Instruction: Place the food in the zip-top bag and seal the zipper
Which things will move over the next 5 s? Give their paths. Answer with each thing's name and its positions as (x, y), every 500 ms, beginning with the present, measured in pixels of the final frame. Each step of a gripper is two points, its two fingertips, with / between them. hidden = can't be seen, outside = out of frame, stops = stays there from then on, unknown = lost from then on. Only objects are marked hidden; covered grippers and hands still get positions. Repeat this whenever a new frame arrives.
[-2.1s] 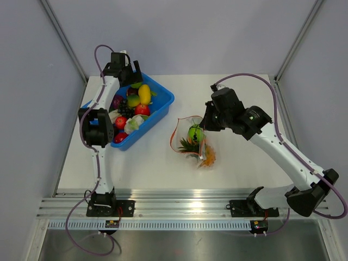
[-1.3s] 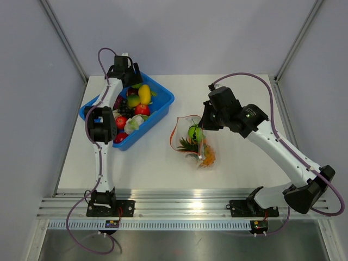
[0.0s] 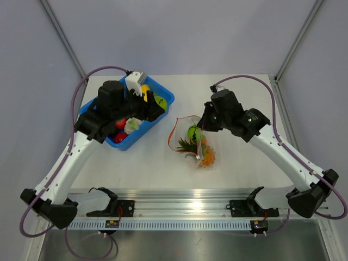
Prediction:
bumpy light green fruit: (159, 103) (187, 130) (191, 145) (192, 153) (192, 153) (190, 152) (189, 152) (189, 152) (190, 152) (192, 154) (194, 155)
yellow-green mango: hidden hidden (133, 101) (133, 101) (133, 101) (133, 101) (134, 101) (136, 101) hidden (157, 115) (178, 131)
robot's left gripper: (152, 106)/(163, 110) (184, 134)/(192, 138) (187, 134)/(201, 141) (179, 128)/(180, 129) (120, 94)/(138, 91) (124, 92)/(139, 91) (127, 98)/(143, 100) (131, 102)/(143, 104) (127, 94)/(140, 95) (146, 114)/(159, 118) (170, 136)/(180, 140)

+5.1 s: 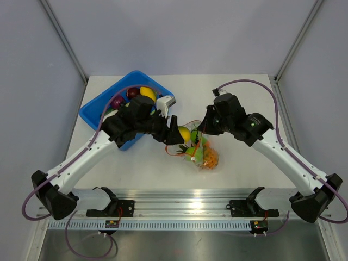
clear zip-top bag with orange zipper: (194, 145) (194, 145) (195, 146) (196, 146) (197, 142) (198, 138) (200, 141) (201, 143) (193, 143) (200, 138) (200, 136)
bumpy light green fruit: (194, 155) (195, 156) (195, 156) (194, 154) (195, 150) (199, 148) (200, 150) (200, 153) (201, 152) (208, 150) (206, 150)
yellow-green mango: (182, 134) (186, 138) (189, 141) (192, 139) (193, 135) (192, 134) (194, 137) (195, 139) (196, 135) (203, 132) (207, 134)
toy pineapple: (203, 156) (203, 157) (204, 158) (204, 158) (205, 155) (206, 149) (208, 152) (209, 154) (194, 157) (199, 149) (202, 146)
small striped green watermelon: (198, 138) (199, 137) (200, 137) (203, 138) (205, 136) (203, 128) (205, 132) (206, 135) hidden (206, 126) (205, 127)
robot's left gripper: (174, 136)/(184, 141) (183, 137)/(197, 141) (182, 138)/(192, 144) (163, 143)/(175, 148) (175, 140)/(175, 140) (177, 123)/(186, 126) (166, 141)/(180, 145) (174, 146)/(179, 147) (187, 133)/(187, 133) (191, 128)/(191, 128) (187, 134)/(187, 134)
robot's right gripper: (199, 128)/(199, 128) (203, 129)/(203, 129) (204, 129)/(204, 129) (203, 129)/(203, 129) (204, 128)/(204, 128) (208, 116)/(208, 116) (207, 126)/(207, 126) (207, 125)/(207, 125) (211, 131)/(211, 131) (214, 122)/(214, 122) (212, 128)/(212, 128)

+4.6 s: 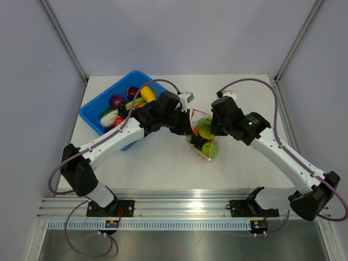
clear zip-top bag with orange zipper: (202, 136) (200, 136) (199, 138) (193, 140) (189, 141) (188, 140) stops
bumpy light green fruit: (210, 150) (205, 150) (202, 150) (195, 152) (192, 152) (191, 152) stops
yellow-green mango: (206, 131) (207, 135) (207, 138) (202, 140) (198, 140) (196, 140) (194, 139) stops
purple onion: (117, 102) (117, 102) (117, 102) (117, 102) hidden hidden (118, 102) (118, 102) (117, 102) (116, 96) (133, 98)
toy pineapple: (202, 145) (202, 146) (203, 148) (198, 150) (194, 150) stops
small striped green watermelon: (206, 126) (205, 127) (204, 129) (198, 131) (193, 132) (191, 132) stops
robot's left gripper: (192, 133)/(192, 133) (184, 132)/(184, 132) (180, 132)/(180, 132) (175, 130)/(184, 134) (156, 110)/(169, 113) (114, 106)/(131, 102) (109, 106)/(124, 98) (109, 103)/(122, 93) (110, 108)/(122, 98) (110, 106)/(121, 98) (114, 86)/(130, 81)
robot's right gripper: (213, 128)/(213, 128) (211, 128)/(211, 128) (208, 124)/(208, 124) (203, 126)/(203, 126) (198, 125)/(198, 125) (195, 125)/(195, 125) (192, 125)/(192, 125) stops

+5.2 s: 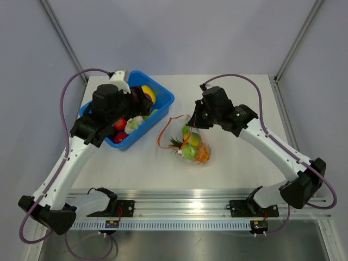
clear zip-top bag with orange zipper: (186, 140) (186, 140) (187, 141) (188, 142) (188, 142) (187, 141) (185, 140) (188, 138) (186, 134) (183, 132) (182, 134)
bumpy light green fruit: (189, 152) (190, 151) (190, 152) (191, 153) (191, 154) (190, 155) (188, 154) (192, 153) (190, 148) (186, 144) (185, 144)
yellow-green mango: (192, 139) (194, 139) (197, 141) (197, 141) (198, 142) (197, 141) (194, 141) (198, 140) (195, 134) (190, 130) (188, 130)
purple onion: (144, 101) (172, 126) (177, 134) (177, 141) (179, 140) (179, 139) (180, 131) (181, 131) (178, 128) (174, 126) (172, 128)
toy pineapple: (193, 150) (193, 150) (195, 152) (195, 152) (195, 153) (193, 154) (185, 155) (191, 152) (189, 147) (187, 142) (188, 143)
small striped green watermelon: (190, 132) (190, 132) (192, 134) (192, 133) (193, 134) (192, 133) hidden (193, 129) (188, 124) (182, 120) (180, 122)
robot's left gripper: (137, 103)/(152, 103) (168, 125)/(181, 127) (176, 129)/(192, 132) (163, 124)/(168, 125) (156, 139)/(166, 141) (169, 139)/(169, 139) (175, 134)/(175, 134) (174, 136)/(174, 136) (179, 131)/(179, 131) (165, 126)/(173, 126) (174, 135)/(184, 138)
robot's right gripper: (189, 124)/(189, 124) (192, 123)/(192, 123) (196, 126)/(196, 126) (196, 126)/(196, 126) (196, 126)/(196, 126) (197, 126)/(197, 126) (195, 124)/(195, 124) (198, 127)/(198, 127) (192, 116)/(192, 116) (189, 120)/(189, 120) (186, 120)/(186, 120)

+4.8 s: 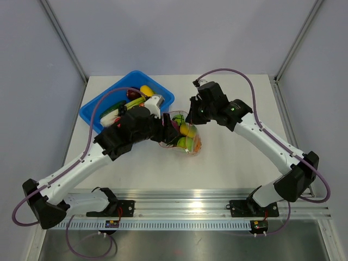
clear zip-top bag with orange zipper: (182, 133) (182, 134) (182, 134) (184, 132) (187, 128) stops
bumpy light green fruit: (185, 144) (186, 144) (187, 144) (190, 141) (194, 138) stops
yellow-green mango: (188, 130) (189, 130) (189, 130) (192, 129) (195, 125) stops
robot's left gripper: (168, 130)/(178, 132) (179, 136)/(187, 138) (189, 137)/(189, 137) (194, 128)/(194, 128) (198, 123)/(198, 123) (200, 121)/(200, 121) stops
robot's right gripper: (187, 120)/(187, 120) (185, 120)/(185, 120) (182, 120)/(188, 119) (205, 121)/(216, 117) (202, 142)/(211, 136) (198, 139)/(204, 135) (198, 134)/(200, 132) (196, 135)/(201, 132) (204, 134)/(214, 129) (200, 141)/(208, 135) (196, 135)/(200, 132)

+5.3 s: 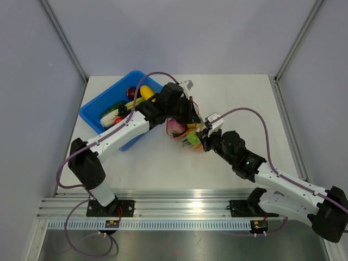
clear zip-top bag with orange zipper: (186, 128) (189, 129) (192, 132) (192, 135) (192, 136) (192, 136) (191, 135) (192, 135) (193, 135) (194, 138) (196, 141)
bumpy light green fruit: (194, 137) (195, 139) (197, 143) (199, 146) (199, 147) (199, 147) (200, 146) (201, 147) (202, 146) (206, 144) (210, 143)
yellow-green mango: (194, 123) (196, 125) (198, 127) hidden hidden hidden hidden hidden hidden hidden (204, 133)
purple onion: (177, 126) (180, 126) (182, 128) hidden (181, 134) (181, 134) (181, 134) (181, 133) (181, 134) (184, 138) (186, 141)
toy pineapple: (191, 141) (193, 146) (194, 150) (196, 152) (196, 153) (196, 153) (196, 152) (197, 152) (198, 151) (201, 151) (203, 151)
robot's left gripper: (200, 121)/(200, 121) (184, 111)/(194, 117) (195, 126)/(194, 143) (205, 135)/(201, 146) (207, 137)/(203, 148) (207, 135)/(204, 145) (206, 137)/(205, 142) (205, 140)/(205, 140) (205, 139)/(205, 139) (206, 138)/(206, 138) (201, 135)/(201, 135)
robot's right gripper: (197, 133)/(197, 133) (199, 132)/(199, 132) (198, 137)/(198, 137) (201, 139)/(201, 139) (202, 140)/(202, 140) (202, 140)/(202, 140) (202, 140)/(202, 140) (202, 141)/(203, 140) (201, 140)/(201, 140) (211, 137)/(211, 137) (216, 135)/(216, 135)

